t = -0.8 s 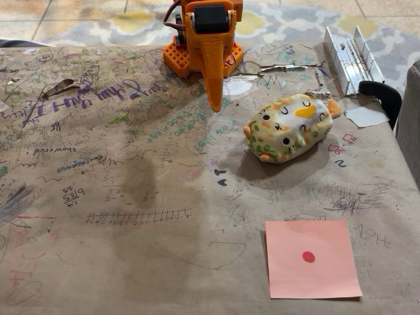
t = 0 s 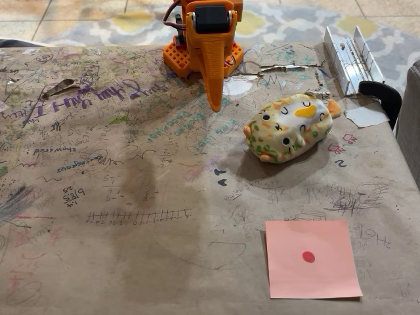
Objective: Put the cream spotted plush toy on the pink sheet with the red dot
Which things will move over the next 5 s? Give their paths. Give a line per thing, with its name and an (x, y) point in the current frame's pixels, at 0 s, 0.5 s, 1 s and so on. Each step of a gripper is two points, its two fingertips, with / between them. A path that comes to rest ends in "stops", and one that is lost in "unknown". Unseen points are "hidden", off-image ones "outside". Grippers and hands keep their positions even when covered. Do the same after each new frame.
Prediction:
cream spotted plush toy: (290, 128) (290, 132) (290, 136) (290, 140) (256, 26) hidden hidden hidden (297, 310) stops
gripper: (218, 113)/(218, 113) (244, 117)/(255, 113) (244, 130)/(287, 130) (273, 144)/(278, 144) (249, 52)/(249, 52) outside outside outside (240, 139)/(275, 144) (222, 114)/(225, 113) (197, 111)/(197, 111)

